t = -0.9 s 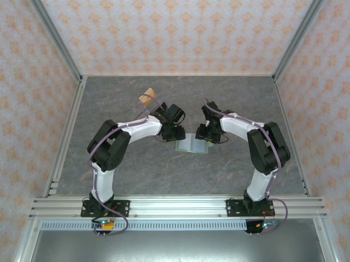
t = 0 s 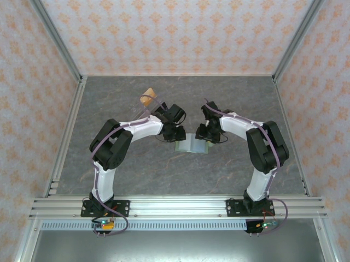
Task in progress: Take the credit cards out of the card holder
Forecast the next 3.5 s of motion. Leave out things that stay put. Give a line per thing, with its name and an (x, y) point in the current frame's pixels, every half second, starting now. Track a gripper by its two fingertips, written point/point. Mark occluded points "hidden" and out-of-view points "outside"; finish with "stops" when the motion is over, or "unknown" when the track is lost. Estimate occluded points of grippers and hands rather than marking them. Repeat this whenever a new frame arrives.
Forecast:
robot's left gripper: (179, 139)/(183, 139) (188, 138)/(188, 138) (187, 138)/(193, 136) (151, 113)/(165, 109) (92, 128)/(113, 119) (90, 129)/(110, 121) (100, 124)/(119, 120) (102, 124)/(121, 121)
robot's right gripper: (199, 138)/(207, 141) (199, 140)/(203, 141) (197, 137)/(203, 139) (212, 110)/(229, 118) (244, 104)/(263, 114) (246, 119)/(265, 126) (244, 120)/(263, 127) (239, 121)/(257, 126)

